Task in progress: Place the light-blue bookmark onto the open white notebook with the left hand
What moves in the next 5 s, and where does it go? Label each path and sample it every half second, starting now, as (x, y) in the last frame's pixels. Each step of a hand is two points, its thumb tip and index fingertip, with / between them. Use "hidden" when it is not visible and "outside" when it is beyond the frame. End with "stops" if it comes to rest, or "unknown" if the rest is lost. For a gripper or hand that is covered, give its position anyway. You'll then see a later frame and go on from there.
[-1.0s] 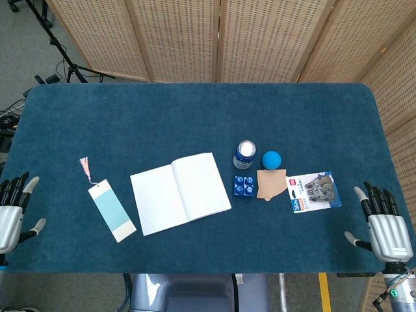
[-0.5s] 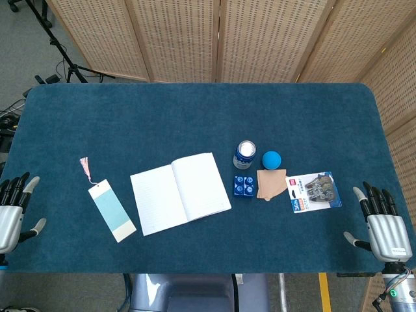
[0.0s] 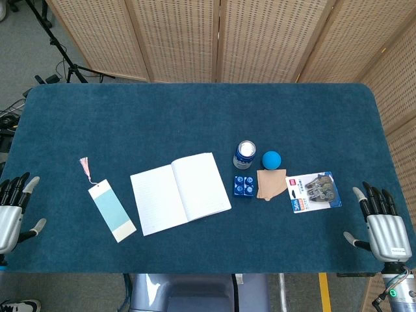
left robot hand: (44, 220)/(37, 178) (48, 221)/(47, 179) (58, 214)/(70, 177) (67, 212)/(85, 186) (79, 211)/(99, 190) (90, 207)/(108, 194) (97, 205)/(114, 196) (100, 204)/(118, 197) stops

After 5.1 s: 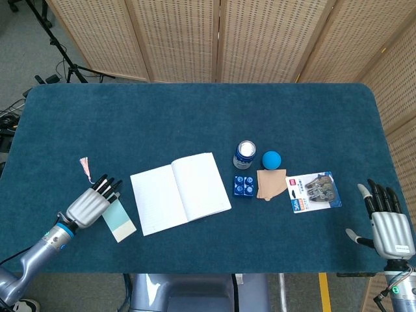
light-blue bookmark with pink tassel: (112, 211) (113, 210) (114, 209) (121, 204) (138, 197) (157, 194) (168, 196) stops
left robot hand: (102, 201)/(118, 194) (102, 200)/(118, 194) (103, 198)/(119, 192) (110, 192)/(126, 185) (129, 186)/(145, 180) (150, 184)/(164, 178) (160, 187)/(174, 181) (162, 188)/(176, 182) (160, 189)/(178, 179) (153, 188)/(178, 169) (141, 188)/(168, 162)

